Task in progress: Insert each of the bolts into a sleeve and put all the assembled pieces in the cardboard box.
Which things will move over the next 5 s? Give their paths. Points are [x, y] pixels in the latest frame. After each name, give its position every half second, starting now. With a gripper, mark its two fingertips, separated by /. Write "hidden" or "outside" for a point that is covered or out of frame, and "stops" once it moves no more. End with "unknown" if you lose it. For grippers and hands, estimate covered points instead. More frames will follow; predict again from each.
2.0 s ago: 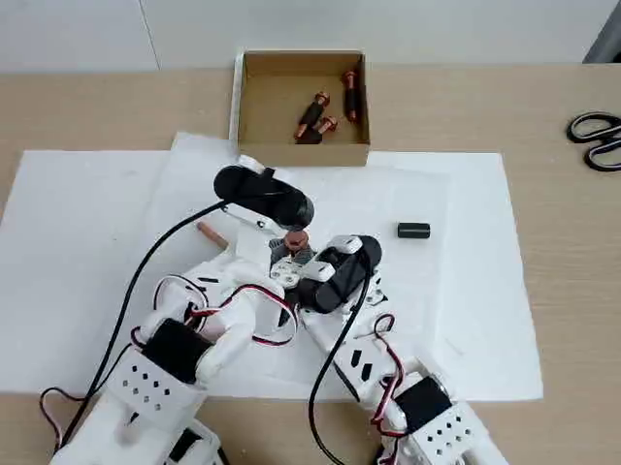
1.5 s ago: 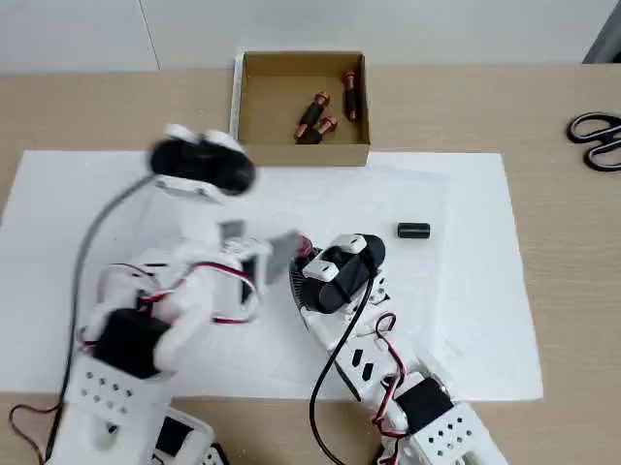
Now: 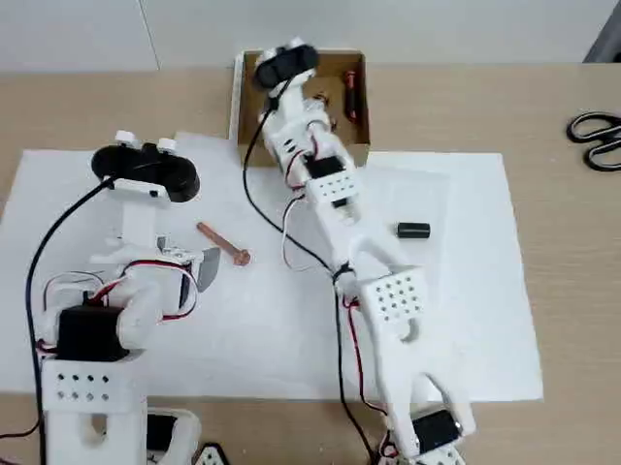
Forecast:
copper bolt: hidden hidden [279, 110] [290, 110] stops
black sleeve: hidden hidden [279, 111] [290, 111] stops
left gripper: [163, 237]/[220, 247] [163, 237]/[220, 247] [163, 237]/[220, 247] [163, 237]/[220, 247] [144, 238]/[202, 244] [138, 238]/[198, 243] [137, 238]/[197, 242] [137, 239]/[196, 241] [138, 241]/[197, 244] [139, 242]/[198, 246] [154, 236]/[194, 260]
right gripper: [265, 109]/[277, 105] [255, 93]/[296, 74] [307, 52]/[362, 36] [372, 57]/[426, 52] [393, 80]/[445, 78] [400, 146]/[446, 136] [404, 205]/[435, 182] [408, 237]/[426, 208] [411, 233]/[424, 213] [414, 230]/[421, 217] [404, 204]/[413, 192]

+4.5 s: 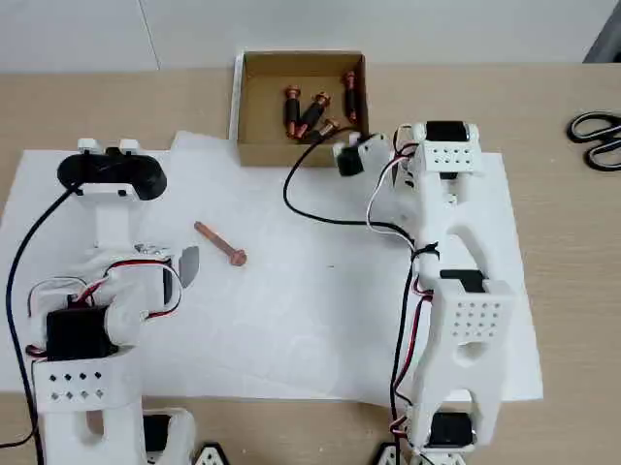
copper bolt: [221, 244] [221, 244] [221, 244] [221, 244] hidden hidden hidden [191, 151] [217, 161] [261, 179] [305, 196]
left gripper: [139, 242]/[198, 246] [154, 236]/[194, 260] [179, 229]/[199, 269] [212, 227]/[224, 267] [220, 233]/[227, 254] [225, 211]/[229, 221] [217, 169]/[226, 176] [194, 148]/[208, 151] [209, 157]/[225, 158] [253, 175]/[269, 176] [297, 192]/[313, 194]
right gripper: [414, 230]/[421, 217] [404, 204]/[413, 192] [396, 183]/[407, 171] [395, 182]/[406, 171] [395, 182]/[406, 171] [395, 182]/[406, 171] [401, 175]/[415, 164] [410, 204]/[429, 195] [397, 235]/[416, 226] [368, 248]/[386, 240] [339, 261]/[355, 253]

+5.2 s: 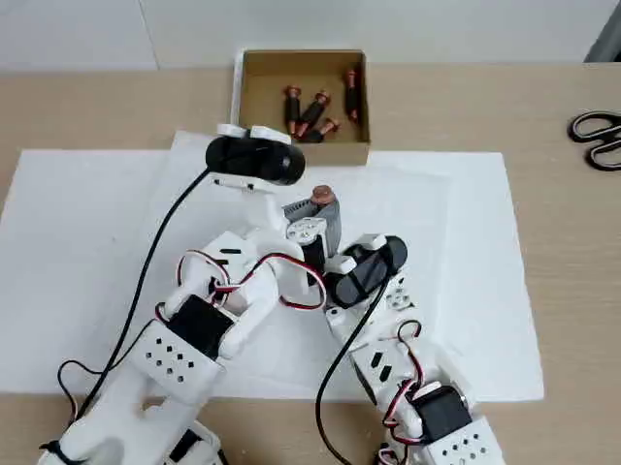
copper bolt: [322, 202] [324, 204] [325, 221] [328, 245] [335, 256] [349, 244] hidden hidden hidden [264, 123] [264, 123]
left gripper: [314, 200]/[331, 201] [316, 201]/[333, 203] [318, 219]/[334, 222] [317, 245]/[338, 251] [276, 251]/[326, 258] [151, 224]/[219, 218] [128, 228]/[197, 226] [130, 230]/[199, 230] [125, 222]/[196, 221] [101, 199]/[183, 197] [91, 237]/[186, 241]
right gripper: [327, 266]/[343, 259] [327, 266]/[343, 259] [327, 266]/[343, 259] [327, 266]/[343, 259] [330, 264]/[346, 256] [335, 228]/[351, 221] [302, 102]/[316, 95] [268, 105]/[281, 99] [259, 108]/[282, 97] [285, 51]/[348, 27] [400, 55]/[487, 45]

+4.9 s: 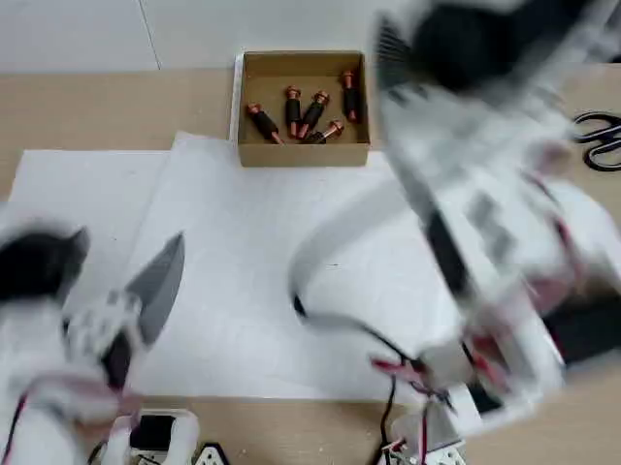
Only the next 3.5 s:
left gripper: [84, 228]/[182, 232] [117, 274]/[201, 278] [155, 277]/[220, 278] [166, 284]/[226, 286] stops
right gripper: [383, 14]/[475, 5] [468, 220]/[533, 204] [403, 267]/[459, 256] [385, 283]/[430, 280] stops

